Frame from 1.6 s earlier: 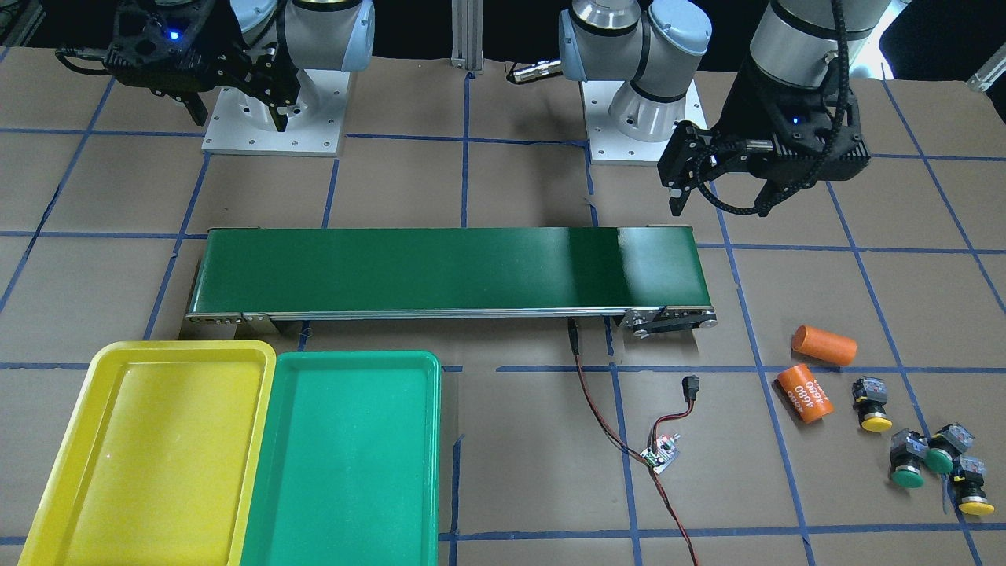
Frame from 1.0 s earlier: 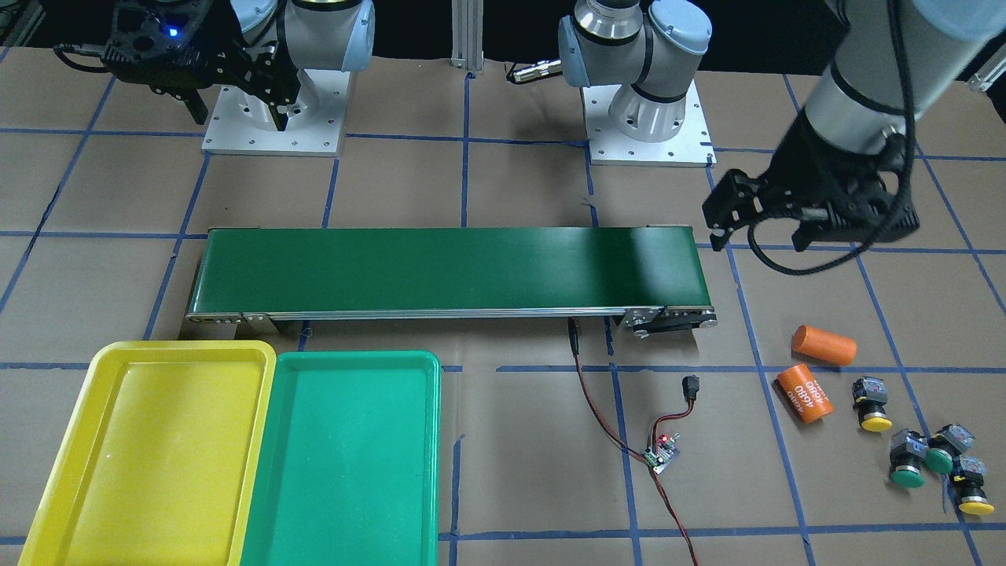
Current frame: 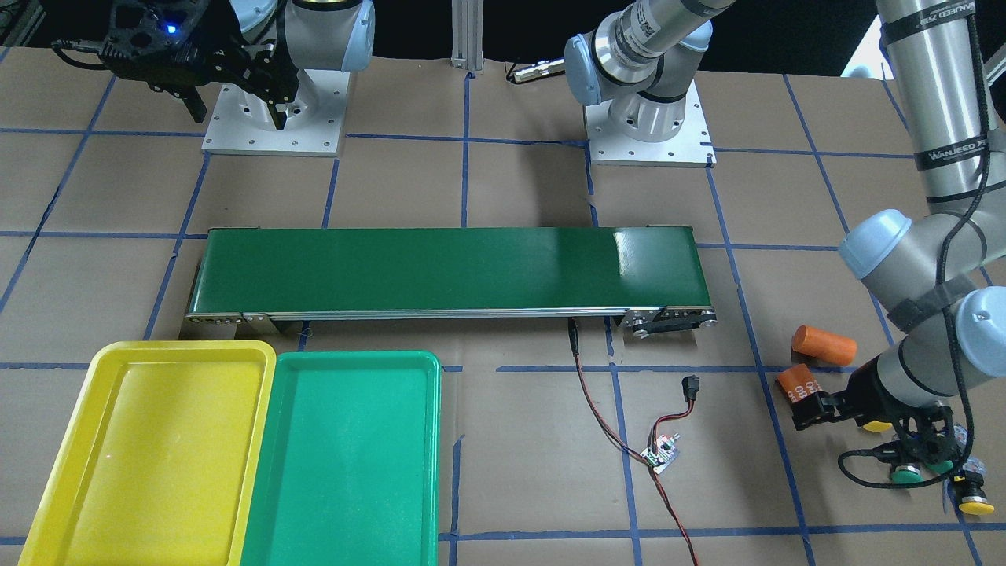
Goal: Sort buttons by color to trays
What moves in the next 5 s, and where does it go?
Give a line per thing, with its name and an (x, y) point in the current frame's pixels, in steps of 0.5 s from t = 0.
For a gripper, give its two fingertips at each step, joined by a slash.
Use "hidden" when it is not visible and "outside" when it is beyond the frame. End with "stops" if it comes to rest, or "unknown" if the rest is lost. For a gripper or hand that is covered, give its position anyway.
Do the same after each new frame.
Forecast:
orange cylinder with white print: (805, 393) (802, 390) (793, 382) (724, 329) (655, 276) (632, 264) (620, 260) (609, 261) (597, 263) (585, 266) (575, 266)
robot's left gripper: (855, 421)/(799, 425) (840, 409)/(791, 414) (813, 398)/(787, 404) (781, 355)/(758, 372) (677, 276)/(661, 300) (635, 252)/(621, 276) (671, 253)/(643, 288) (787, 280)/(744, 312) (867, 323)/(826, 350) (857, 341)/(823, 367) (840, 348)/(817, 367)

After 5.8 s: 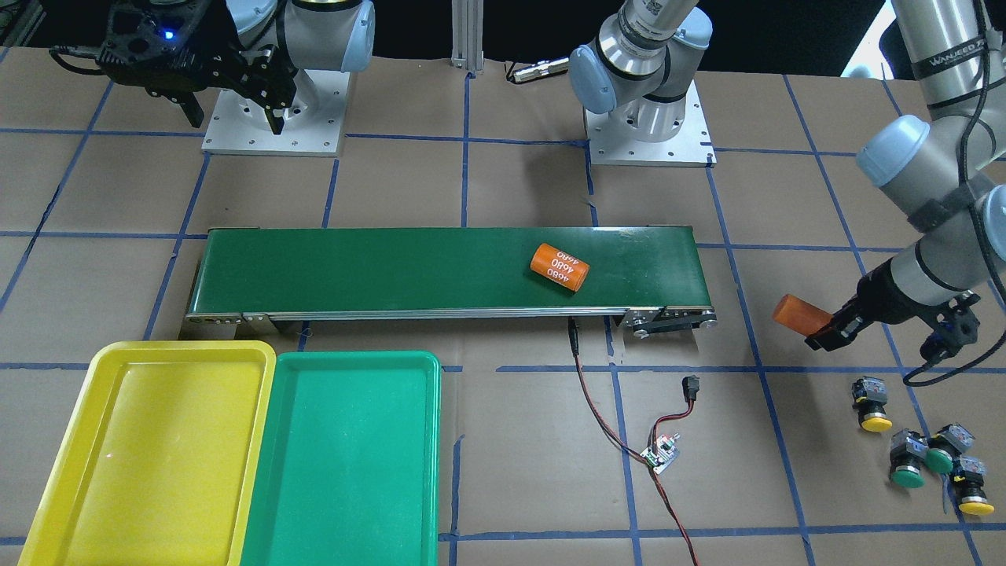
orange cylinder with white print: (560, 267) (548, 266) (538, 265) (528, 262) (518, 261) (507, 261) (495, 261) (484, 261) (472, 261) (462, 261) (451, 261)
plain orange cylinder: (805, 318) (705, 282) (634, 260) (613, 262) (597, 263) (586, 263) (574, 264) (563, 264) (551, 264) (540, 264) (529, 264)
yellow push button: (871, 404) (871, 404) (871, 404) (871, 404) (871, 404) (871, 404) (871, 404) (871, 402) (866, 398) (786, 355) (707, 311)
robot's left gripper: (825, 327)/(807, 346) (726, 277)/(711, 301) (648, 255)/(636, 281) (658, 258)/(636, 295) (811, 287)/(779, 323) (930, 353)/(883, 369) (927, 412)/(871, 402) (894, 409)/(843, 397) (873, 395)/(849, 390) (805, 337)/(780, 334) (679, 270)/(655, 267)

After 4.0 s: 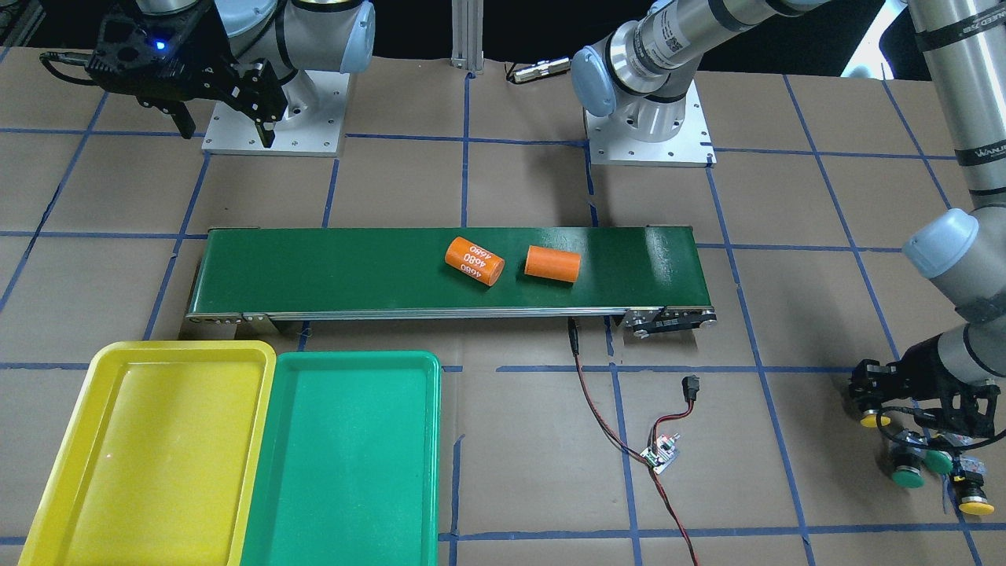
orange cylinder with white print: (473, 261) (462, 261) (451, 261) (440, 261) (429, 261) (417, 261) (406, 261) (395, 261) (385, 261) (374, 261) (364, 261)
plain orange cylinder: (552, 264) (541, 264) (530, 264) (519, 264) (507, 264) (496, 264) (485, 264) (474, 264) (463, 264) (453, 264) (443, 264)
yellow push button: (871, 401) (791, 357) (711, 313) (631, 269) (622, 271) (614, 274) (604, 275) (593, 275) (583, 275) (574, 275) (563, 275)
green push button: (907, 457) (907, 457) (907, 457) (907, 457) (907, 457) (907, 457) (907, 457) (907, 457) (904, 455) (894, 446) (826, 398)
robot's left gripper: (874, 397)/(849, 392) (813, 342)/(788, 339) (685, 273)/(661, 269) (638, 263)/(615, 259) (675, 270)/(628, 265) (817, 331)/(757, 326) (959, 454)/(889, 431) (957, 485)/(895, 459) (928, 479)/(871, 455) (901, 464)/(867, 450) (843, 415)/(823, 410)
robot's right gripper: (266, 145)/(194, 136) (268, 139)/(196, 131) (286, 120)/(217, 114) (301, 115)/(232, 112) (299, 118)/(231, 113) (298, 121)/(230, 117) (298, 121)/(230, 116) (297, 121)/(229, 115) (290, 122)/(221, 114) stops

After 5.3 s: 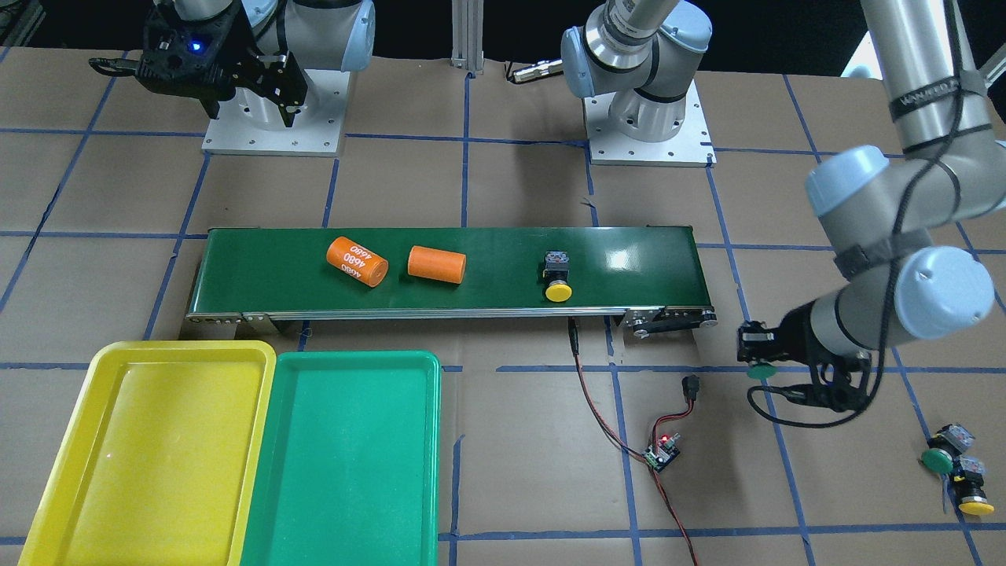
orange cylinder with white print: (357, 261) (346, 261) (335, 261) (324, 261) (312, 261) (301, 261) (290, 261) (278, 261) (266, 261) (255, 261) (244, 260)
plain orange cylinder: (437, 264) (426, 264) (415, 264) (404, 264) (393, 264) (382, 264) (371, 264) (360, 264) (348, 264) (337, 264) (325, 264)
yellow push button: (556, 275) (546, 276) (535, 277) (525, 277) (514, 277) (503, 277) (492, 277) (481, 277) (470, 277) (459, 277) (448, 277)
green push button: (761, 352) (695, 316) (629, 279) (606, 272) (594, 272) (584, 272) (573, 273) (563, 274) (552, 274) (541, 274) (530, 274)
yellow push button: (970, 486) (970, 486) (970, 486) (970, 486) (970, 486) (970, 486) (970, 486) (967, 484) (958, 477) (921, 451) (820, 384)
robot's left gripper: (756, 357)/(736, 355) (646, 282)/(627, 283) (627, 273)/(606, 275) (679, 292)/(625, 296) (851, 361)/(792, 355) (1004, 451)/(940, 443) outside/(948, 496) (993, 496)/(938, 499) (970, 490)/(950, 490) (917, 461)/(895, 460) (776, 349)/(755, 348)
robot's right gripper: (287, 124)/(218, 116) (275, 132)/(206, 123) (262, 143)/(195, 132) (263, 155)/(197, 144) (256, 179)/(188, 167) (269, 183)/(203, 174) (277, 187)/(211, 179) (280, 191)/(215, 184) (315, 196)/(251, 188) (366, 205)/(305, 195) (404, 225)/(345, 216)

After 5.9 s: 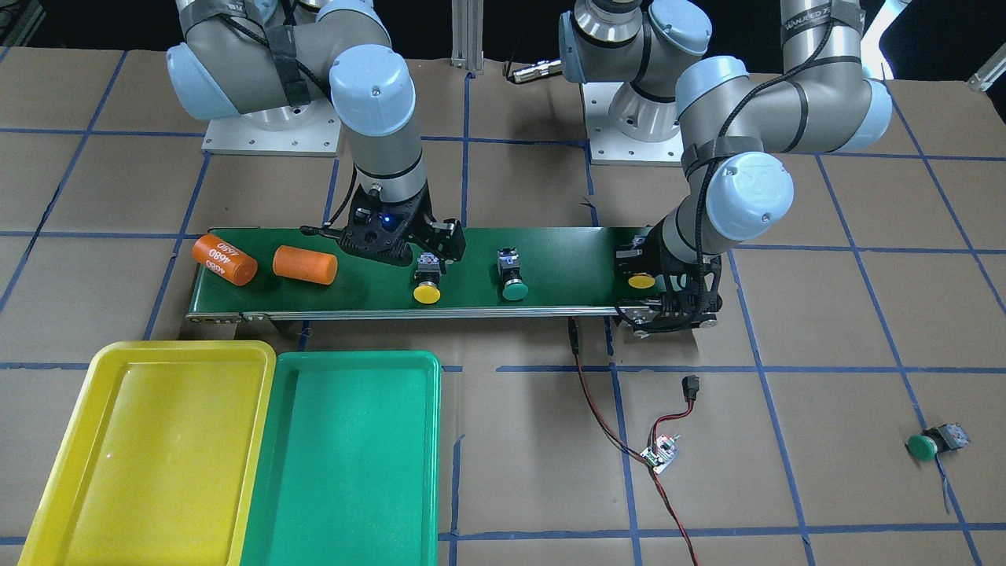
orange cylinder with white print: (225, 259) (211, 259) (191, 260) (158, 262) (140, 263) (140, 263) (140, 264) (139, 266) (138, 268) (137, 267) (138, 257)
plain orange cylinder: (305, 264) (292, 264) (280, 264) (268, 264) (256, 264) (244, 264) (233, 264) (220, 265) (207, 265) (196, 265) (192, 260)
yellow push button: (428, 278) (416, 278) (389, 282) (333, 293) (279, 318) (226, 362) (174, 406) stops
green push button: (511, 274) (499, 274) (488, 274) (476, 274) (465, 274) (454, 274) (444, 275) (431, 275) (419, 275) (408, 275) (397, 275)
yellow push button: (640, 266) (625, 269) (612, 270) (602, 270) (591, 270) (579, 270) (568, 270) (556, 270) (545, 270) (534, 271) (523, 271)
green push button: (937, 442) (937, 442) (937, 442) (937, 442) (936, 441) (933, 438) (931, 436) (832, 385) (731, 333) (650, 292) (634, 285)
robot's left gripper: (647, 273)/(628, 273) (647, 276)/(613, 275) (779, 318)/(718, 314) (938, 406)/(874, 382) (989, 463)/(928, 425) (970, 470)/(916, 429) (944, 453)/(909, 427) (913, 407)/(883, 393) (780, 324)/(749, 322) (657, 285)/(628, 288) (639, 273)/(612, 279)
robot's right gripper: (441, 267)/(385, 254) (437, 273)/(386, 256) (424, 274)/(397, 264) (391, 275)/(367, 263) (257, 311)/(231, 298) (179, 360)/(151, 350) (185, 388)/(139, 373) (216, 313)/(152, 295) (291, 254)/(225, 245) (355, 261)/(296, 257) (389, 264)/(332, 263)

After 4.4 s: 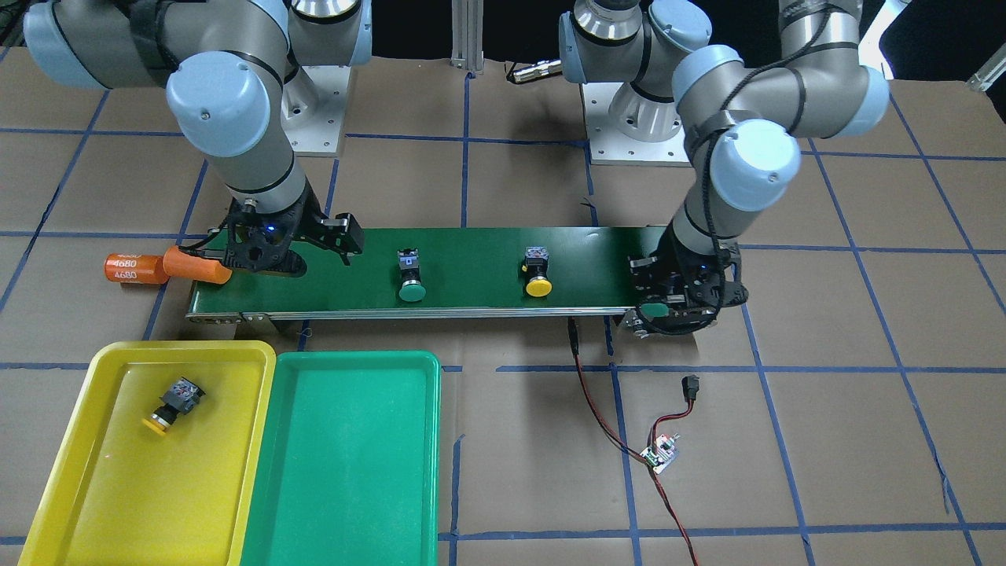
orange cylinder with white print: (137, 269) (137, 259) (138, 250) stops
green push button: (410, 275) (399, 275) (389, 275) (373, 276) (352, 308) (329, 377) (331, 410) (334, 443) (336, 475) stops
yellow push button: (536, 270) (526, 271) (516, 272) (505, 272) (494, 272) (485, 272) (475, 272) (464, 272) (454, 272) (443, 272) (432, 272)
green push button: (654, 294) (638, 287) (622, 280) (610, 277) (601, 277) (590, 277) (580, 277) (570, 278) (561, 278) (550, 278) (540, 278)
robot's left gripper: (677, 290)/(647, 293) (640, 275)/(612, 280) (648, 269)/(609, 278) (690, 248)/(630, 262) (733, 209)/(661, 222) (752, 207)/(677, 218) (761, 216)/(684, 226) stops
robot's right gripper: (343, 258)/(282, 252) (380, 265)/(324, 263) (409, 264)/(355, 262) (388, 265)/(364, 263) (373, 274)/(352, 272) (349, 368)/(326, 365) (359, 388)/(308, 382) (358, 294)/(294, 287) (339, 272)/(275, 263) (332, 273)/(268, 262) (329, 274)/(264, 262)

